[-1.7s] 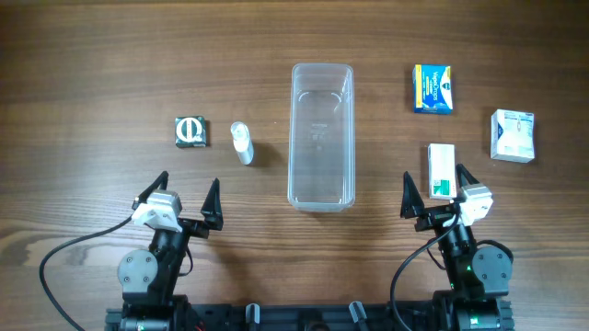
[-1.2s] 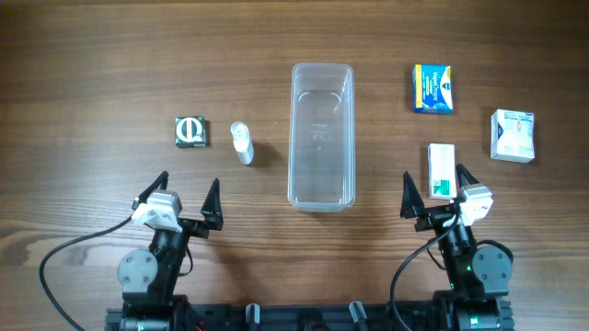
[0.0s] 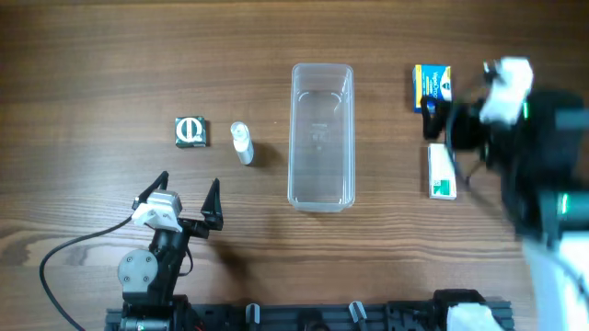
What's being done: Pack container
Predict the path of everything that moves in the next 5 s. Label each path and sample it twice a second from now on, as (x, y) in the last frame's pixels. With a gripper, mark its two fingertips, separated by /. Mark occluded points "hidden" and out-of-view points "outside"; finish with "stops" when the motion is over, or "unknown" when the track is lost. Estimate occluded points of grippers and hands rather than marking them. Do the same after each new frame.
blue and yellow cough drop box: (433, 89) (433, 89) (433, 89) (433, 88) (403, 84) (340, 98) (323, 108) (320, 116) (318, 124) stops
robot's right gripper: (426, 95)/(477, 97) (426, 68)/(472, 68) (415, 89)/(455, 89) (418, 90)/(446, 90) (402, 82)/(435, 85) (310, 104)/(341, 106) (301, 99)/(338, 101) (420, 60)/(473, 61) (460, 115)/(505, 121) (495, 131)/(538, 141) (494, 134)/(528, 139)

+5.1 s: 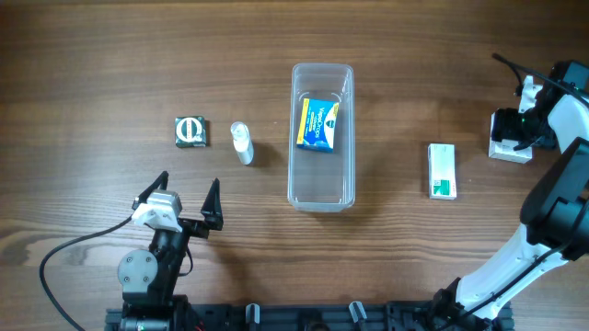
wide white medicine box: (511, 137) (490, 97) (419, 98) (323, 120) (323, 131) (324, 130) (324, 126) (324, 117) (323, 115) stops
robot's right gripper: (494, 134)/(528, 139) (491, 108)/(520, 118) (348, 82)/(383, 83) (306, 113)/(341, 114) (313, 116)/(341, 117) (330, 153)/(330, 153) (328, 166)/(328, 166) (323, 157)/(323, 157) (326, 147)/(327, 147) (329, 141)/(330, 141) (389, 141)/(415, 141)

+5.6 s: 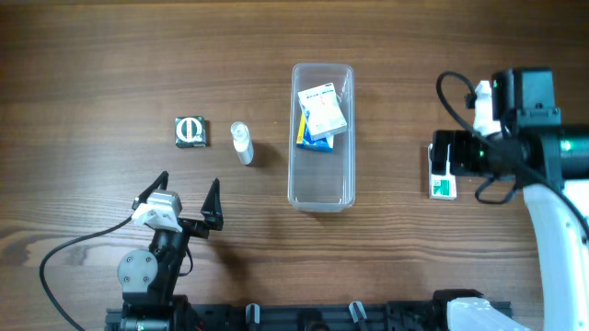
slim white and green box: (442, 171) (442, 171) (442, 171) (442, 171) (442, 171) (442, 171) (442, 171) (438, 172) (426, 150) (353, 149) (329, 177)
robot's right gripper: (434, 153)/(489, 154) (438, 154)/(485, 156) (426, 152)/(470, 152) (421, 160)/(464, 161) (417, 166)/(458, 166) (418, 170)/(456, 170) (421, 168)/(453, 168) (421, 170)/(446, 170) (422, 161)/(441, 164) (340, 141)/(363, 143) (324, 152)/(347, 154)

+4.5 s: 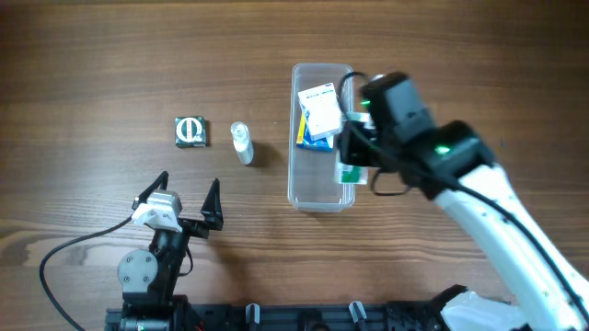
slim white and green box: (353, 149) (329, 177) (319, 178) stops
small white bottle: (242, 143) (242, 143) (242, 143) (242, 143) (242, 143) (242, 143) (242, 143) (242, 143) (242, 143) (243, 141) (249, 131)
robot's left gripper: (168, 174)/(215, 181) (168, 174)/(215, 181) (168, 174)/(215, 181) (168, 174)/(215, 181) (183, 165)/(229, 182) (192, 156)/(234, 159) (202, 133)/(250, 128) (217, 133)/(261, 131) (219, 143)/(262, 141) (226, 138)/(256, 138) (235, 142)/(246, 142)
robot's right gripper: (340, 141)/(363, 143) (324, 152)/(347, 154) (409, 94)/(458, 118) (487, 113)/(519, 149) stops

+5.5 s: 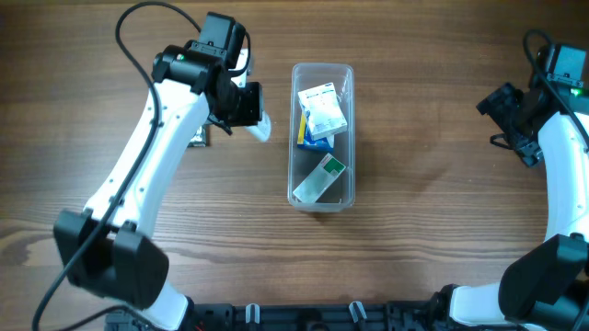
small white bottle: (255, 121) (283, 146) (311, 170) (334, 189) stops
robot's left gripper: (245, 118)/(257, 118) (319, 150)/(331, 155) (322, 169)/(332, 174) (329, 181)/(339, 187) (326, 179)/(339, 187) (335, 133)/(376, 157) (159, 101)/(208, 86) (157, 123)/(200, 113) (164, 129)/(206, 125) (172, 126)/(214, 123) (174, 131)/(215, 128)

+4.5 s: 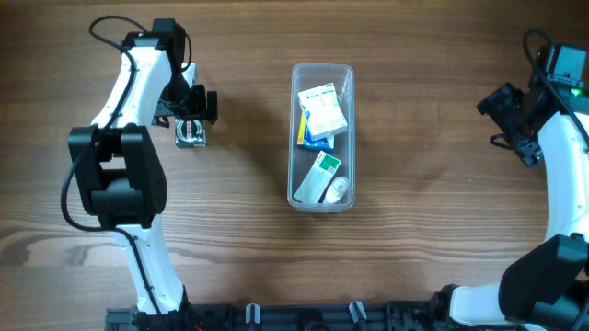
small dark green box with white ring: (190, 131) (190, 131) (190, 131) (190, 132) (189, 134) (195, 130) hidden (324, 140) (328, 151) (331, 161) hidden
robot's left gripper: (172, 126)/(214, 123) (174, 132)/(215, 129) (170, 143)/(210, 139) (175, 136)/(206, 133) (180, 136)/(202, 134) (194, 103)/(218, 101) (328, 104)/(352, 117) (314, 138)/(339, 146) (314, 154)/(344, 162) (305, 137)/(351, 150) (299, 187)/(351, 223)

